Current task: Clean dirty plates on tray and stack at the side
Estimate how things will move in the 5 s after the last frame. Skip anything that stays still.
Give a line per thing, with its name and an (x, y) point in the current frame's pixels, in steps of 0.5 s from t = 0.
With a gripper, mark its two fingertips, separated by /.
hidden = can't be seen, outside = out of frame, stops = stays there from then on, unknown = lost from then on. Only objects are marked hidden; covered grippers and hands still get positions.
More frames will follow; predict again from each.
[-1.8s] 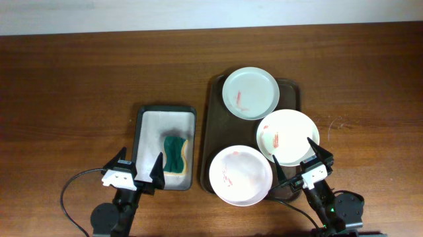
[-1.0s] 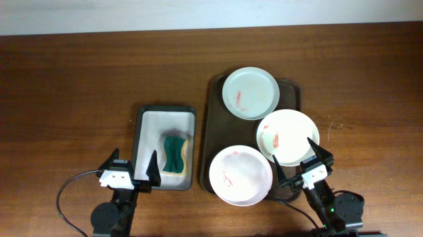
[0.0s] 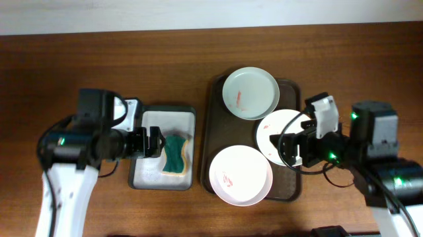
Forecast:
green and yellow sponge: (175, 155) (175, 155) (176, 156) (175, 158) (174, 159) (173, 160) (196, 145) (238, 155) (239, 147) (252, 144) (208, 135)
pale pink plate: (241, 175) (241, 175) (244, 168) (247, 163) (247, 163) (247, 163) (247, 161) (249, 157) (251, 151) (247, 156) (245, 160)
cream white plate: (288, 138) (288, 138) (293, 132) (297, 128) (297, 128) (297, 128) (298, 127) (300, 125) (303, 121) stops
robot's left gripper: (131, 142)/(165, 141) (158, 154)/(181, 154) (158, 151)/(181, 152) (167, 159)/(173, 159) (170, 140)/(170, 140) (164, 148)/(176, 147) (192, 130)/(192, 130) (248, 158)/(248, 158) (229, 142)/(229, 142) (258, 141)/(258, 141) (220, 134)/(220, 134)
robot's right gripper: (271, 138)/(299, 125) (269, 183)/(284, 184) (273, 166)/(274, 166) (269, 164)/(279, 166) (269, 163)/(279, 166) (269, 164)/(279, 166) (276, 163)/(276, 163) (277, 163)/(277, 163) (276, 164)/(276, 164) (276, 164)/(276, 164) (272, 165)/(272, 165)

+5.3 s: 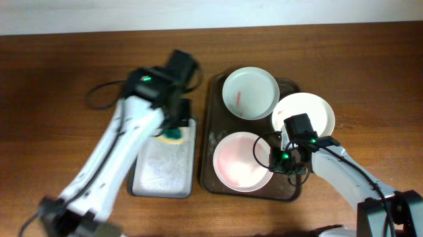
green and yellow sponge: (173, 129) (171, 163) stops
pale pink plate: (243, 161) (257, 149) (257, 134) (258, 130) (259, 130) (259, 131) (266, 137) (307, 137) (347, 136) (371, 136) (371, 136)
cream white plate: (303, 120) (303, 120) (303, 120) (303, 120) (303, 120) (303, 120) (303, 120) (301, 121) (300, 121) (299, 120) (277, 136)
robot's left gripper: (174, 122)/(174, 122) (151, 144)/(180, 142) (143, 138)/(176, 135) stops
robot's right gripper: (272, 166)/(273, 166) (287, 144)/(287, 144) (284, 134)/(284, 134) (283, 129)/(283, 129) (283, 129)/(283, 129) (285, 128)/(285, 128) (301, 124)/(301, 124) (393, 156)/(395, 159) (324, 117)/(339, 122) (329, 127)/(329, 127) (272, 143)/(284, 143)

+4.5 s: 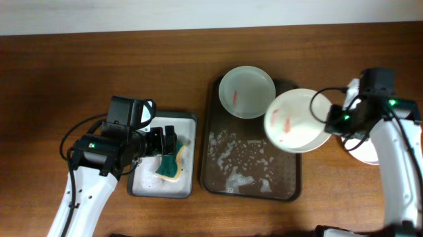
green and yellow sponge: (171, 162) (171, 161) (171, 161) (172, 161) (182, 147) (208, 132) (234, 139) (232, 141) (235, 130) (217, 123) (169, 128)
cream white plate: (299, 120) (277, 136) (254, 152) (250, 155) (250, 155) (249, 155) (245, 152) (243, 148) (245, 144) (246, 145) (261, 143)
robot's left gripper: (142, 140)/(176, 137) (142, 140)/(176, 137) (164, 158)/(171, 157) (153, 159)/(176, 158) (170, 167)/(170, 167) (208, 139)/(208, 139) (246, 164)/(246, 164) (217, 148)/(217, 148) (240, 128)/(240, 128) (213, 119)/(213, 119) (165, 134)/(165, 134)
robot's right gripper: (329, 127)/(329, 127) (272, 143)/(284, 143) (272, 150)/(284, 148) (273, 151)/(284, 150) (273, 152)/(284, 150) (275, 155)/(281, 155) (274, 154)/(274, 154) (269, 154)/(269, 154) (274, 152)/(275, 152) (273, 155)/(274, 155) (291, 141)/(292, 141)

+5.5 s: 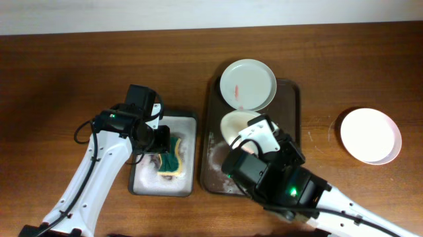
green and yellow sponge: (170, 156) (170, 156) (170, 156) (170, 156) (170, 156) (170, 156) (170, 156) (170, 156) (172, 151) (183, 121) (206, 122)
cream white plate: (251, 134) (254, 130) (268, 122) (309, 115) (371, 135) stops
pale blue-green plate: (248, 85) (248, 85) (248, 85) (248, 85) (248, 86) (252, 99) (256, 112) (255, 141) (255, 141) (255, 140) (256, 136)
robot's left gripper: (153, 144)/(168, 144) (152, 146)/(172, 145) (151, 146)/(173, 144) (151, 146)/(173, 145) (151, 148)/(173, 146) (150, 147)/(174, 146) (150, 147)/(174, 146) (153, 144)/(174, 143) (169, 157)/(169, 157) (187, 122)/(187, 122) (246, 135)/(246, 135)
robot's right gripper: (281, 131)/(281, 131) (280, 132)/(280, 132) (286, 123)/(286, 123) (354, 119)/(354, 119) (384, 141)/(391, 154) (272, 92)/(286, 91) (279, 107)/(279, 107) (274, 133)/(287, 138) (282, 133)/(297, 134) (276, 137)/(287, 139) (284, 137)/(285, 137)

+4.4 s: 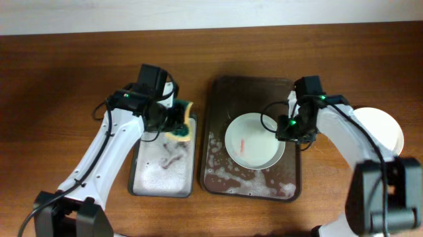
green and yellow sponge: (180, 121) (203, 122) (226, 123) (242, 125) (235, 131) (189, 117) (167, 149) (169, 157) stops
pale blue-green plate: (255, 141) (256, 136) (256, 131) (256, 129) (252, 134) (264, 137) (271, 142) (260, 130) (259, 118) (318, 114) (372, 120)
robot's left gripper: (180, 122)/(180, 122) (240, 133)/(240, 133) (232, 133)/(232, 133) (249, 124)/(249, 124) (224, 131)/(224, 131) (191, 116)/(191, 116) (164, 148)/(164, 148) (151, 150)/(181, 146) stops
robot's right gripper: (276, 136)/(288, 138) (284, 137)/(285, 137) (284, 139)/(284, 139) (282, 136)/(282, 136) (279, 140)/(279, 140) (292, 139)/(292, 139) (296, 136)/(296, 136) (277, 127)/(277, 127) (280, 119)/(280, 119) (337, 110)/(337, 110) (383, 134)/(396, 156)

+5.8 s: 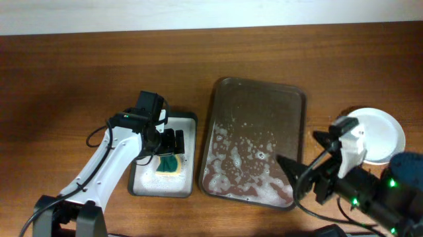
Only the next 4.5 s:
robot's left gripper: (151, 150)/(181, 146) (151, 150)/(181, 146) (151, 150)/(181, 146) (151, 154)/(182, 150) (119, 137)/(155, 139) (114, 151)/(147, 149) (104, 153)/(137, 147) stops
robot's right gripper: (278, 156)/(311, 134) (289, 159)/(325, 148) (282, 149)/(316, 139) stops

